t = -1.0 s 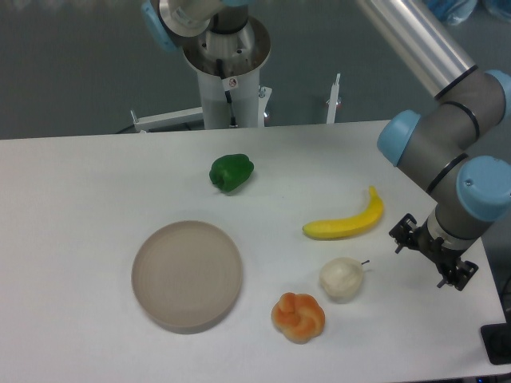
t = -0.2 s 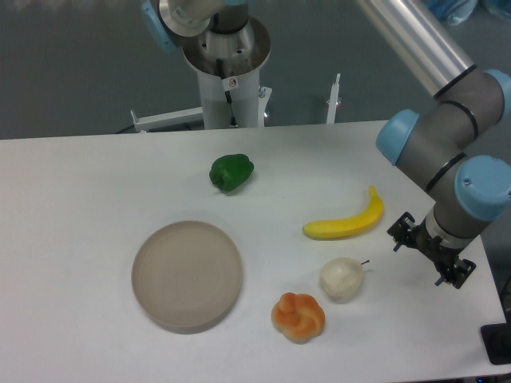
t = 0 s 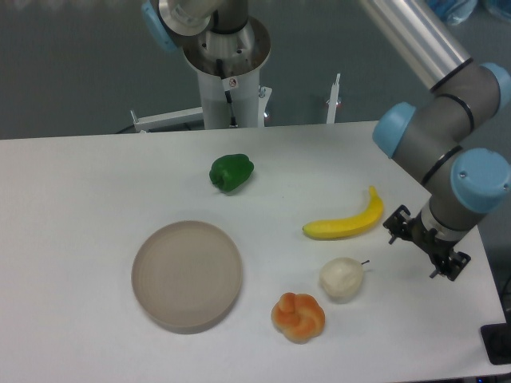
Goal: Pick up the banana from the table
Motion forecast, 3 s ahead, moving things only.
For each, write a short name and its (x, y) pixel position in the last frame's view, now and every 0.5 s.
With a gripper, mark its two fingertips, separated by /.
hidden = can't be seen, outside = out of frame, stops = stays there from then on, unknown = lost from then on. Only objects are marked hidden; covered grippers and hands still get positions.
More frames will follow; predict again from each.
yellow banana: (350, 222) (350, 222) (348, 222) (343, 222) (346, 223) (375, 223) (402, 238)
gripper: (435, 274)/(397, 244) (401, 251)/(367, 221) (376, 231)/(349, 200) (364, 228)/(345, 208) (360, 227)/(350, 217) (393, 222)/(384, 214) (426, 239)/(421, 235)

